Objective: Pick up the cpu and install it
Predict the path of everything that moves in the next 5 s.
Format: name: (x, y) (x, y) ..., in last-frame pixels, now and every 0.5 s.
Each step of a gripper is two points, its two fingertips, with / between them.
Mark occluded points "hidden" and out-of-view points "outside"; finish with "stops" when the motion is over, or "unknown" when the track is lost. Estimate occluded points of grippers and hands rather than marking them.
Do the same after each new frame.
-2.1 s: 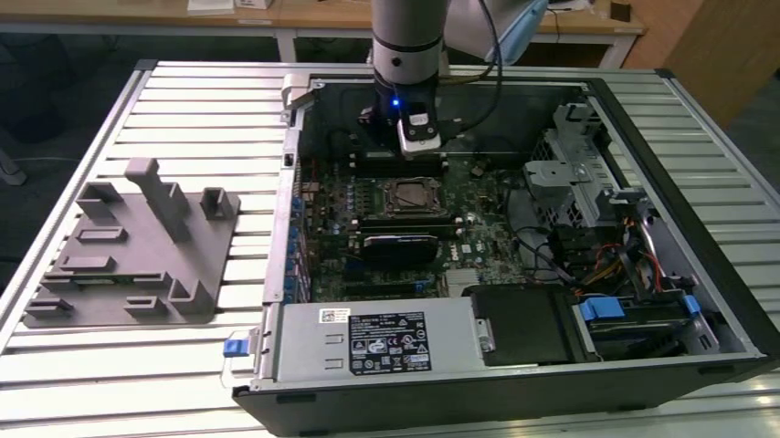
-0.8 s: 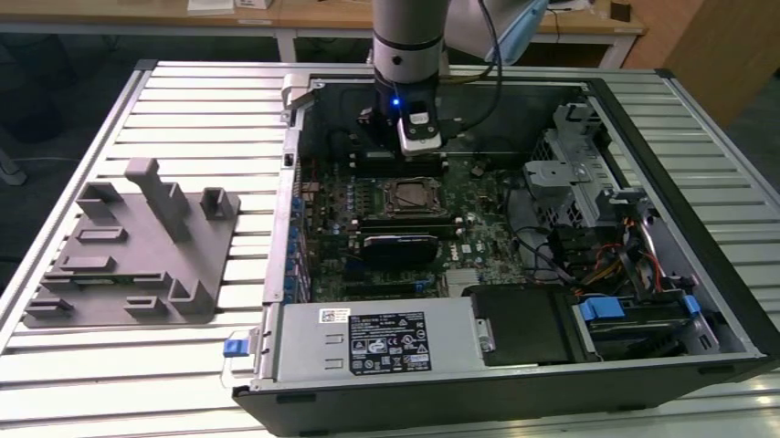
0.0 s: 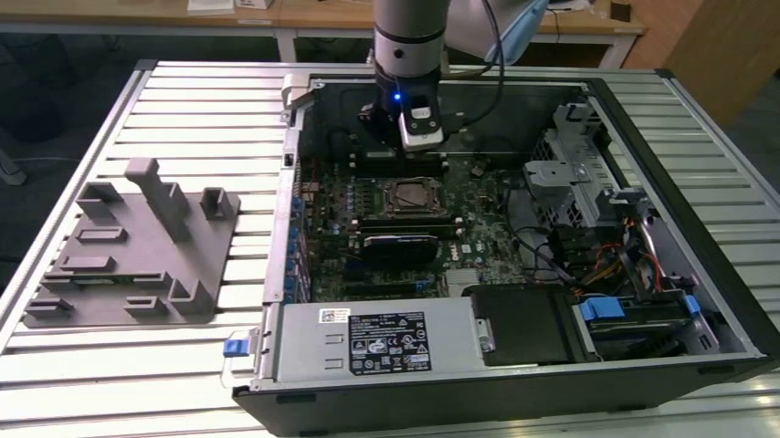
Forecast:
gripper: (402, 165)/(402, 165) (403, 167)/(403, 167) (404, 171)/(403, 171) (404, 174)/(404, 174) (405, 178)/(404, 178) (405, 180)/(404, 180) (405, 180)/(404, 180) (406, 181)/(405, 181) (409, 182)/(409, 182) (416, 182)/(415, 182) (416, 183)/(416, 182)

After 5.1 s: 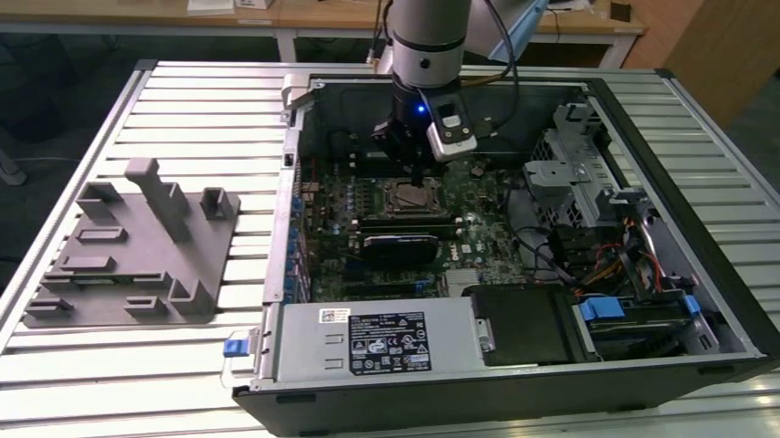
gripper: (416, 183)/(416, 183) (417, 184)/(416, 184) (417, 182)/(416, 182) (417, 182)/(417, 182) (417, 182)/(417, 182) (417, 185)/(417, 185) (418, 189)/(418, 189) (418, 193)/(418, 193) (419, 196)/(419, 196) (419, 200)/(419, 200) (420, 203)/(419, 203)

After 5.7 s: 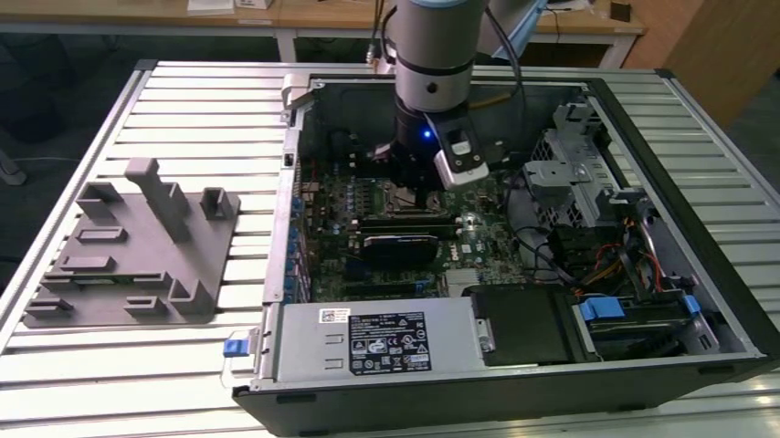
gripper: (420, 205)/(419, 205) (418, 205)/(417, 205) (412, 207)/(411, 207) (407, 209)/(406, 209) (405, 210)/(405, 210) (403, 211)/(402, 211) (399, 212)/(399, 212) (395, 213)/(394, 213) stops

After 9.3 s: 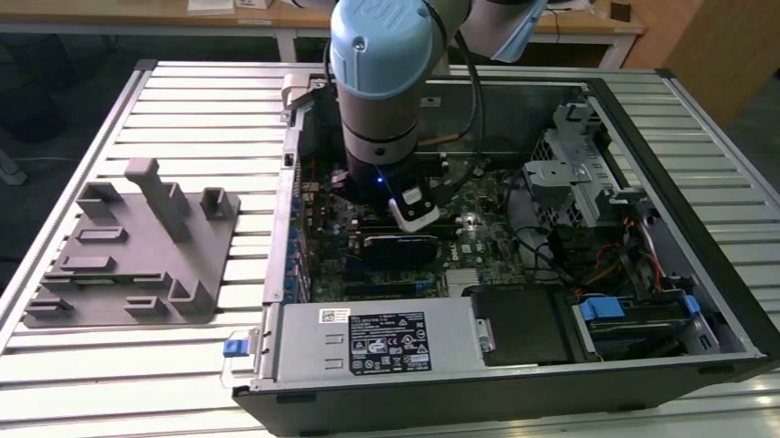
gripper: (380, 212)/(379, 212) (379, 212)/(378, 212) (378, 212)/(378, 212) (378, 210)/(378, 210) (379, 205)/(378, 205) (379, 200)/(379, 200) (379, 197)/(379, 197) (381, 199)/(380, 199) (387, 198)/(386, 198) (395, 198)/(394, 198) (402, 197)/(402, 197)

